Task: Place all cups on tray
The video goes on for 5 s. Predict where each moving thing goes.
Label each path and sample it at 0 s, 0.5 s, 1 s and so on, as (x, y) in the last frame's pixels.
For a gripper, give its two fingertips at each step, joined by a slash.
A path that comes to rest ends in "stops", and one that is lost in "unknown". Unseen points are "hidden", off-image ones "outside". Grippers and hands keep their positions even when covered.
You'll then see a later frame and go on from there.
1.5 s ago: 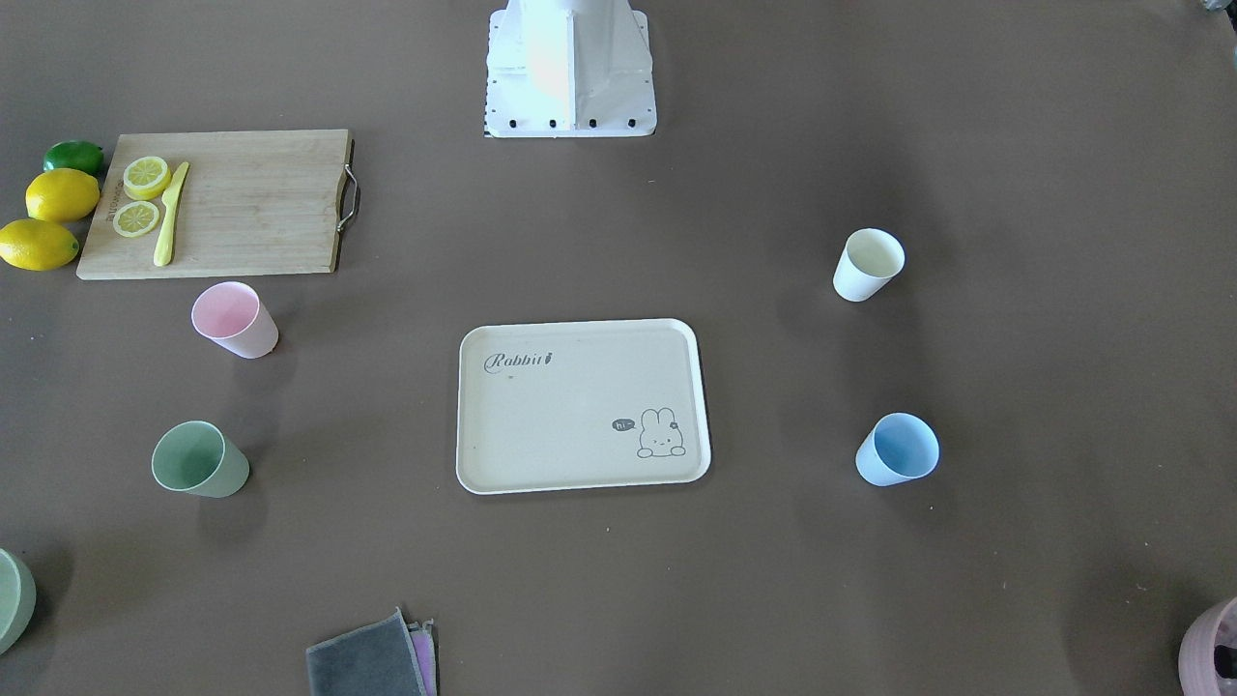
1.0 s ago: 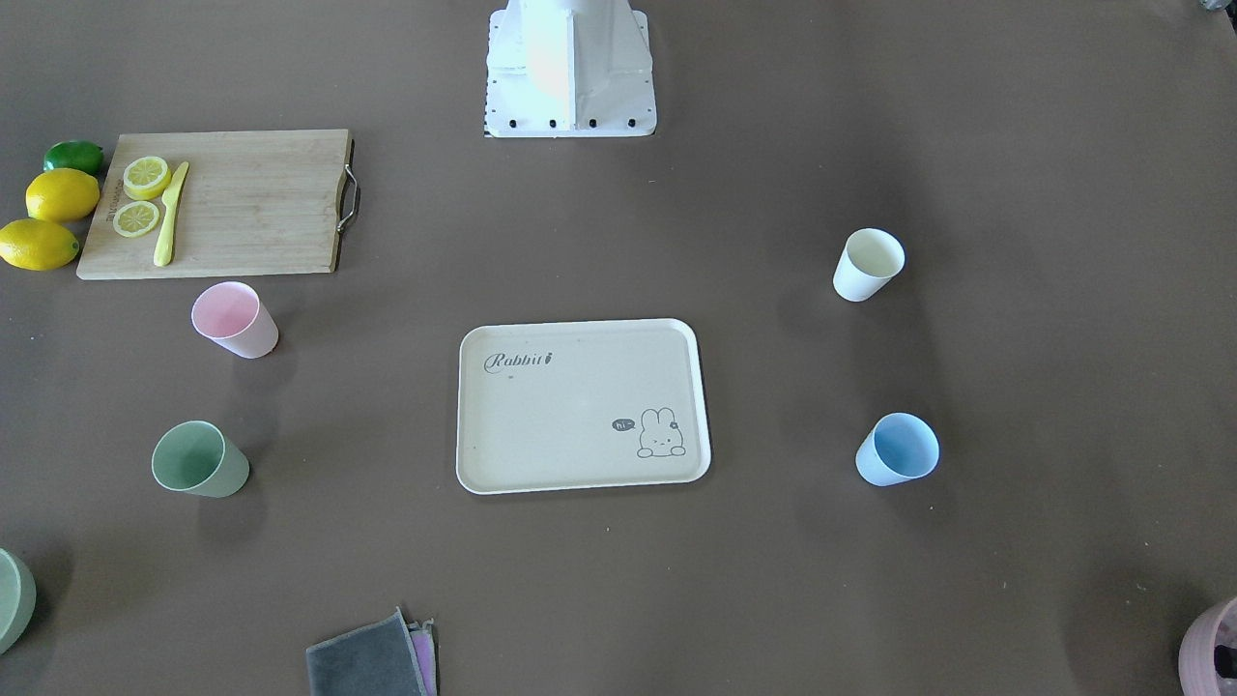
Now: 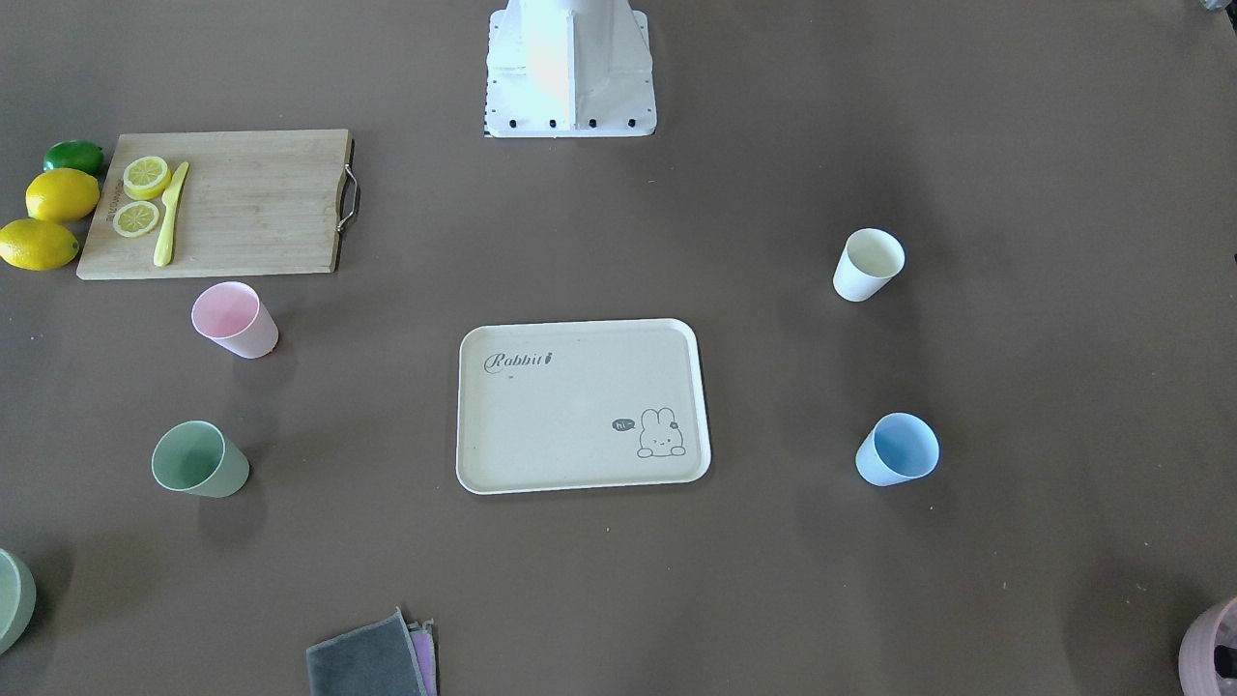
pink cup: (234, 319) (234, 319) (234, 319) (234, 319) (234, 319) (234, 319) (235, 317) (246, 308) (299, 320) (352, 332) (405, 344)
robot's left gripper: outside outside outside/(1235, 274) outside/(1167, 280) (1122, 318)/(1052, 298) (1073, 317)/(1004, 298) (1068, 316)/(1000, 296) (1056, 311)/(990, 294) (991, 293)/(929, 282) (943, 280)/(887, 269) (912, 272)/(872, 263)
robot's right gripper: outside outside outside outside (83, 296)/(14, 326) (195, 313)/(136, 336) (212, 317)/(173, 332) (216, 317)/(214, 318) (248, 327)/(246, 328) (306, 353)/(303, 354) (379, 351)/(376, 351)

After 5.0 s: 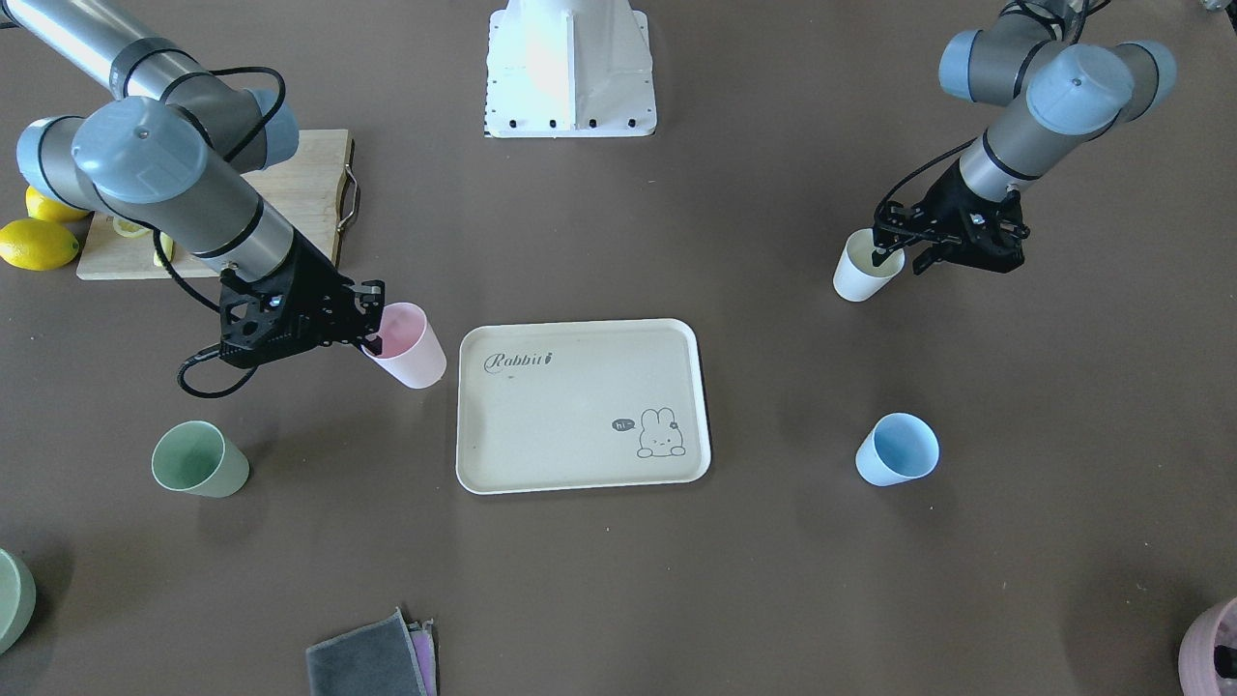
pink cup: (406, 344) (441, 351) (475, 358) (493, 362) (493, 362) (493, 362) (493, 362) (493, 362) (493, 362) (495, 356) (499, 349)
cream cup: (868, 263) (788, 294) (707, 325) (664, 343) (659, 349) stops
green cup: (199, 460) (199, 460) (199, 460) (199, 460) (199, 460) (199, 460) (211, 459) (291, 450) (371, 442) (431, 426) (481, 407)
robot's left gripper: (912, 272)/(872, 263) (845, 281)/(843, 281) (734, 324)/(733, 324) (680, 354)/(678, 353) (725, 367)/(673, 358) (793, 386)/(720, 375) (842, 402)/(767, 392) (960, 424)/(884, 412) (1006, 439)/(934, 432) (992, 453)/(923, 449) (951, 459)/(893, 454)
robot's right gripper: (381, 350)/(378, 351) (448, 349)/(445, 349) (471, 347)/(453, 351) (398, 365)/(326, 379) (240, 435)/(162, 446) (198, 456)/(123, 461) (179, 461)/(146, 461) (196, 460)/(192, 460) (316, 452)/(313, 452) (428, 426)/(425, 426) (472, 404)/(469, 404)

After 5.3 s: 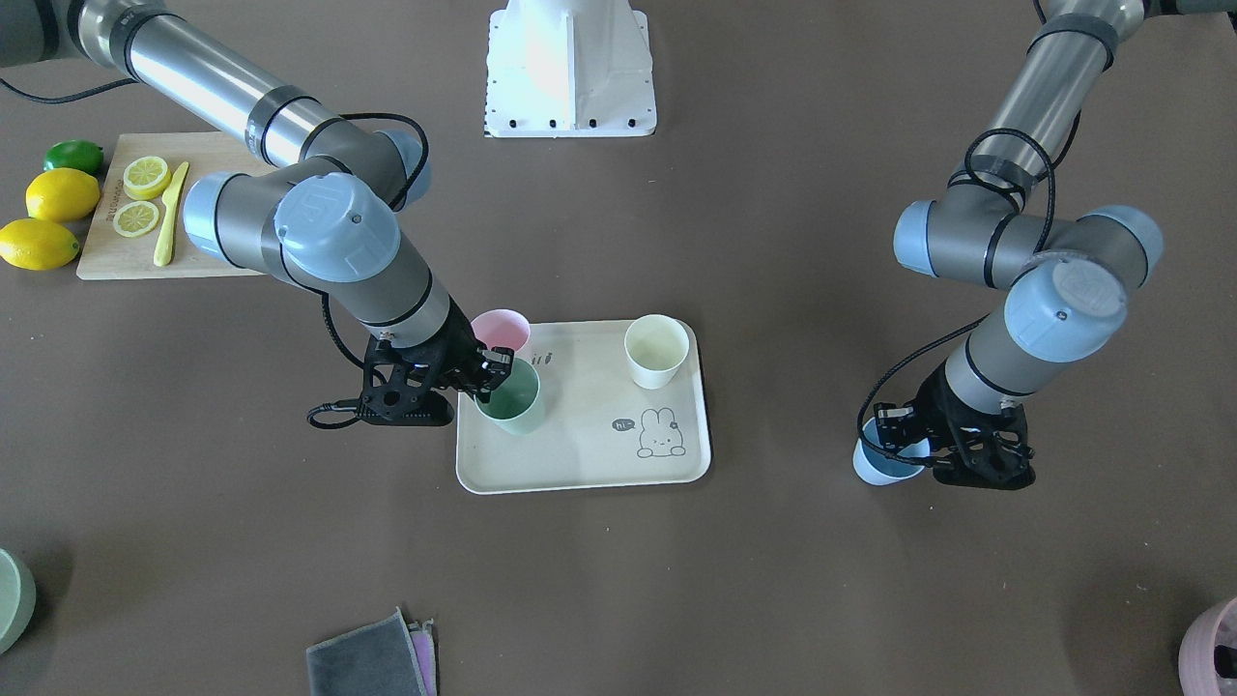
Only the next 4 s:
blue cup: (893, 449) (772, 436) (722, 430) (682, 425) (669, 423) stops
robot's left gripper: (915, 457)/(880, 454) (798, 449)/(795, 449) (697, 422)/(693, 422) (770, 437)/(718, 436) (1041, 401)/(962, 386) outside/(1177, 324) outside/(1221, 288) outside/(1220, 281) outside/(1223, 271)
robot's right gripper: (485, 397)/(482, 397) (486, 421)/(443, 421) (430, 453)/(352, 455) (360, 466)/(280, 471) (126, 483)/(40, 499) outside outside outside outside

